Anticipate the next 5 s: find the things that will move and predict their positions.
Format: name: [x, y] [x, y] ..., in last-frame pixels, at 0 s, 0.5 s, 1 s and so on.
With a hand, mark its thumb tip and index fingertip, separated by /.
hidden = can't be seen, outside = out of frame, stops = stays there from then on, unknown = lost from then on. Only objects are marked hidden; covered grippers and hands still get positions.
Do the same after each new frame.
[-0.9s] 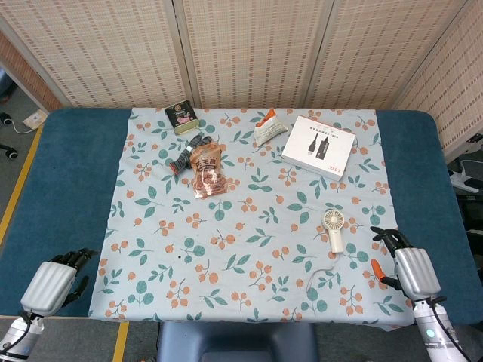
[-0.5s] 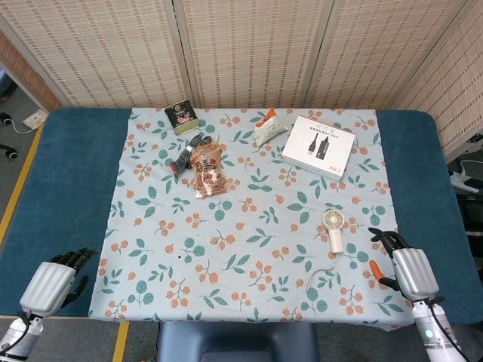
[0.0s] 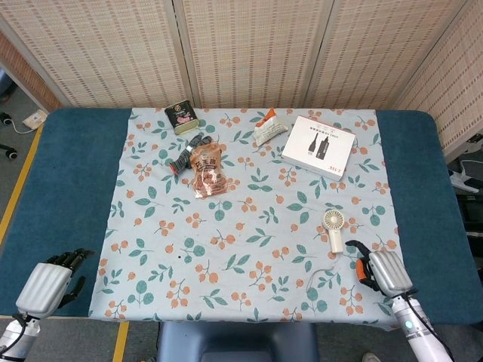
right robot hand: [358, 260]/[346, 243] [353, 257]/[340, 237] [353, 255]/[341, 233] [351, 253]/[339, 232] [350, 252]/[338, 231] [350, 252]/[338, 231] [349, 252]/[336, 231] [348, 253]/[337, 232] [349, 253]/[337, 232] [352, 248]/[340, 228] [371, 259]/[368, 228]

